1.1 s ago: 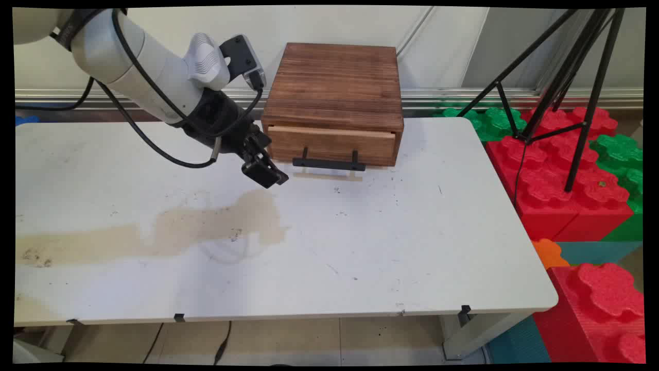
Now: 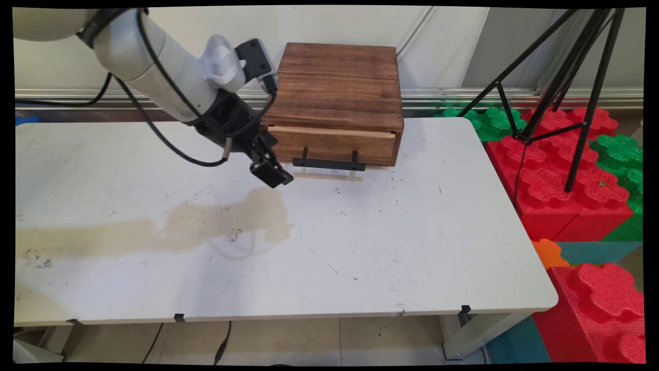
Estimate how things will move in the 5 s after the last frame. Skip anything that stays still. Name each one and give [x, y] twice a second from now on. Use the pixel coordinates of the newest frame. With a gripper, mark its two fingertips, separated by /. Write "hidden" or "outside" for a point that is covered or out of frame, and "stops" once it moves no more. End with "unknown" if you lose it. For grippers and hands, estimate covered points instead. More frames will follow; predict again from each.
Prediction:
wooden drawer with black handle: [335, 115] [335, 115] [335, 115] [335, 115] [335, 115] [335, 115] [334, 120] [333, 126] [333, 132] [332, 140] [331, 149]
robot gripper: [278, 183]/[290, 179] [294, 180]/[302, 174] [311, 176]/[314, 169] [322, 178]/[323, 168] [331, 183]/[329, 170] [339, 189]/[335, 172] [341, 198]/[336, 178] [340, 209]/[335, 185] [339, 220]/[334, 193] [340, 235]/[334, 205] [339, 250]/[333, 218]

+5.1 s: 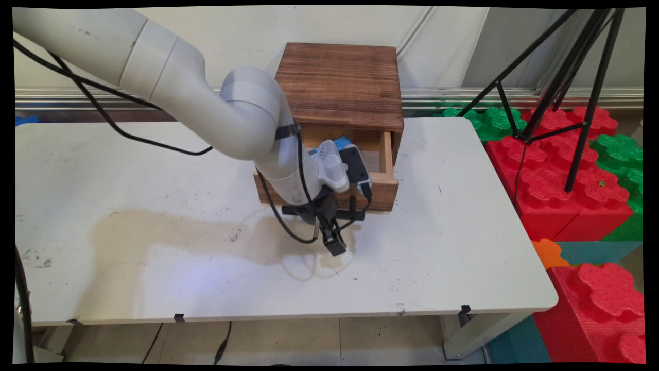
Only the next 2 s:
wooden drawer with black handle: [331, 151] [330, 160] [329, 169] [328, 176] [327, 183]
blue packet: [329, 151] [329, 159] [328, 167] [327, 174] [326, 180]
robot gripper: [339, 254]/[333, 222] [334, 268]/[330, 234] [330, 282]/[327, 247] [327, 294]/[324, 257] [325, 306]/[322, 268]

